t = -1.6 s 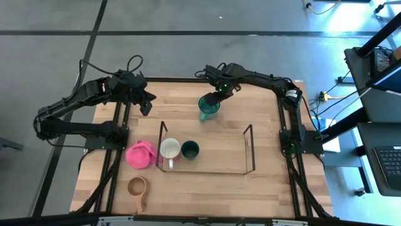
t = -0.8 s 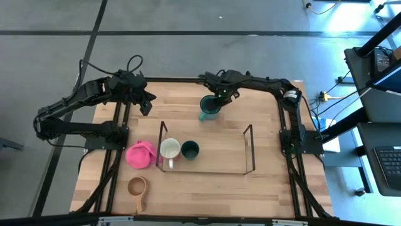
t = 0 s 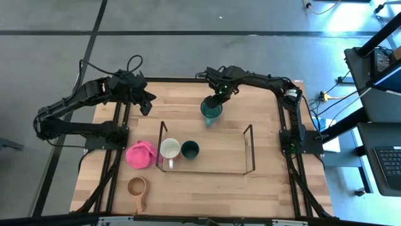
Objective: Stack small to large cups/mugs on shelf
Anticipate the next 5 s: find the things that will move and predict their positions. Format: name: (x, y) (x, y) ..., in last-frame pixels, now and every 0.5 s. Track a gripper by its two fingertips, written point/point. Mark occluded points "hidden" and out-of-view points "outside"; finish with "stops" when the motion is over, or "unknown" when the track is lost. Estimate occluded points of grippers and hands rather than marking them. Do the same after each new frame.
large teal mug: (211, 112) (211, 114) (212, 117) (211, 124) (211, 131) (211, 139) (211, 146) (212, 148) (213, 148) (215, 147) (217, 147)
robot's right gripper: (218, 104)/(218, 104) (219, 104)/(219, 103) (217, 109)/(218, 108) (216, 118)/(216, 118) (218, 125)/(219, 124) (218, 131)/(219, 130) (220, 139)/(221, 138) (217, 141)/(218, 140) (218, 141)/(221, 139) (222, 140)/(226, 136) (228, 130)/(230, 128)

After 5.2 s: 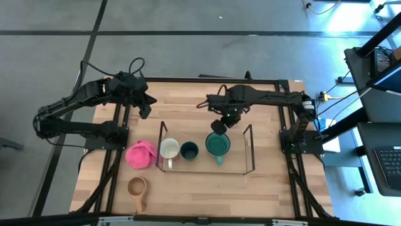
robot's left gripper: (156, 101)/(156, 101) (156, 101)/(156, 101) (156, 101)/(156, 101) (156, 101)/(156, 101) (156, 101)/(156, 101) (156, 101)/(156, 101) (157, 103)/(157, 103) (146, 104)/(146, 104) (151, 126)/(151, 126) (156, 145)/(156, 145) (159, 146)/(159, 146)
robot's right gripper: (227, 127)/(228, 126) (226, 135)/(226, 135) (223, 140)/(223, 140) (220, 141)/(220, 141) (222, 144)/(222, 144) (224, 144)/(224, 144) (226, 141)/(226, 141) (225, 135)/(225, 135) (223, 122)/(223, 122) (226, 113)/(226, 113) (226, 113)/(226, 113)

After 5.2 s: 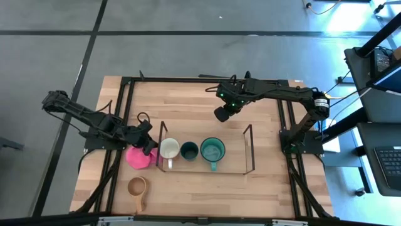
wooden cup with handle: (138, 191) (138, 191) (138, 191) (138, 191) (138, 191) (138, 191) (139, 191) (140, 191) (141, 189) (141, 185) (139, 167)
robot's left gripper: (160, 145)/(160, 146) (161, 144)/(161, 144) (161, 142)/(161, 142) (151, 134)/(151, 135) (129, 157)/(129, 159) (125, 175)/(127, 178) (129, 182)/(131, 186) (130, 181)/(133, 184) (134, 179)/(137, 181) (137, 178)/(137, 179) (131, 162)/(132, 163)
robot's right gripper: (227, 113)/(227, 113) (227, 113)/(227, 113) (228, 114)/(228, 113) (228, 115)/(228, 115) (228, 115)/(228, 115) (225, 117)/(226, 116) (223, 117)/(223, 117) (224, 118)/(225, 118) (225, 119)/(226, 119) stops

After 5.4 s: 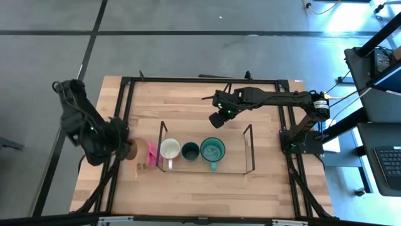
wooden cup with handle: (137, 153) (143, 125) (155, 109) (175, 110) (186, 104) (193, 99) (193, 100) (192, 104) (194, 106) stops
robot's left gripper: (131, 143)/(131, 144) (137, 113)/(138, 113) (146, 99)/(147, 100) (169, 98)/(170, 99) (180, 92)/(180, 93) (189, 86)/(190, 87) (187, 93)/(188, 94) (187, 95)/(187, 96) (191, 97)/(191, 98) (192, 98)/(192, 99) (193, 94)/(194, 97)
robot's right gripper: (220, 117)/(221, 117) (211, 112)/(211, 112) (192, 96)/(192, 96) (199, 85)/(199, 85) (210, 88)/(210, 88) (223, 85)/(224, 85) (232, 81)/(232, 81) stops

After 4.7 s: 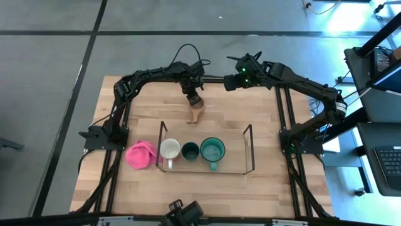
wooden cup with handle: (197, 108) (197, 108) (197, 108) (197, 108) (197, 108) (197, 108) (198, 109) (203, 111) (208, 111) (216, 112) (226, 112)
robot's left gripper: (192, 97)/(194, 99) (193, 89)/(194, 92) (189, 94)/(189, 97) (168, 107)/(169, 110) (159, 102)/(161, 104) (158, 103)/(159, 106) (158, 103)/(159, 106) (157, 102)/(159, 105) (157, 102)/(159, 105) (156, 90)/(158, 93) (158, 83)/(160, 86)
robot's right gripper: (233, 80)/(233, 80) (234, 81)/(234, 81) (219, 95)/(221, 94) (207, 103)/(213, 101) (200, 108)/(206, 106) (200, 107)/(205, 105) (202, 106)/(207, 104) (207, 105)/(209, 104) (211, 104)/(212, 104) (220, 104)/(222, 104) (232, 106)/(234, 106)

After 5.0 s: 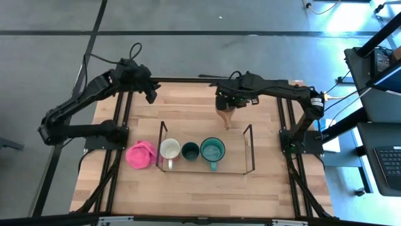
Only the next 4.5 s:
wooden cup with handle: (226, 112) (229, 128) (231, 139) (234, 151) (235, 155) (236, 157) (236, 158) stops
robot's right gripper: (232, 106)/(234, 106) (236, 122)/(238, 122) (241, 132)/(243, 132) (244, 145)/(246, 145) (248, 155)/(250, 155) (249, 155)/(251, 156) (247, 153)/(249, 154) stops

